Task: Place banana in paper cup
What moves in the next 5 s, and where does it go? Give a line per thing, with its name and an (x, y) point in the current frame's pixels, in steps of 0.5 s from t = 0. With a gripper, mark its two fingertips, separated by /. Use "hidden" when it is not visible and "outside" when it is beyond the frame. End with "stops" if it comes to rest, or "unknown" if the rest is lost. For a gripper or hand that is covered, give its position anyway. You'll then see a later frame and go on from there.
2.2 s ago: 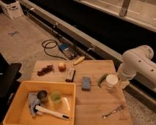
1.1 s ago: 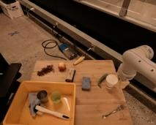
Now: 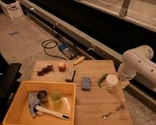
robot's right gripper: (121, 89)/(117, 74) (114, 82)/(109, 68) (102, 76)/(96, 62) (101, 75)/(96, 62) (92, 66)/(85, 54) (84, 64)/(78, 53) (83, 66)/(77, 56) (83, 66)/(77, 55) (83, 64)/(78, 55) (82, 65)/(78, 55) (81, 64)/(77, 55)

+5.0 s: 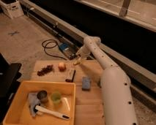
yellow banana: (79, 61) (79, 61) (79, 61) (79, 61) (79, 61) (79, 60) (80, 58) (86, 54) (94, 55) (102, 62) (105, 65)
robot's right gripper: (81, 64)/(77, 55) (82, 64)/(77, 55) (80, 65)/(76, 57) (79, 65)/(75, 59) (77, 62)/(77, 61) (78, 63)/(77, 62) (78, 60)/(78, 59) (82, 55)/(82, 54) (91, 56)/(91, 56) (100, 64)/(100, 63) (101, 65)/(101, 64)

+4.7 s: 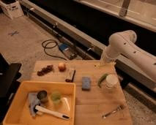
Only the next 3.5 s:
yellow banana: (105, 65) (106, 65) (109, 68) (114, 76) (113, 77) stops
robot's right gripper: (101, 65)/(101, 64) (101, 65)/(101, 64) (106, 69)/(106, 68) (109, 75)/(109, 74) (109, 77)/(109, 76) (109, 80)/(109, 75) (108, 83)/(107, 72) (109, 82)/(108, 71)

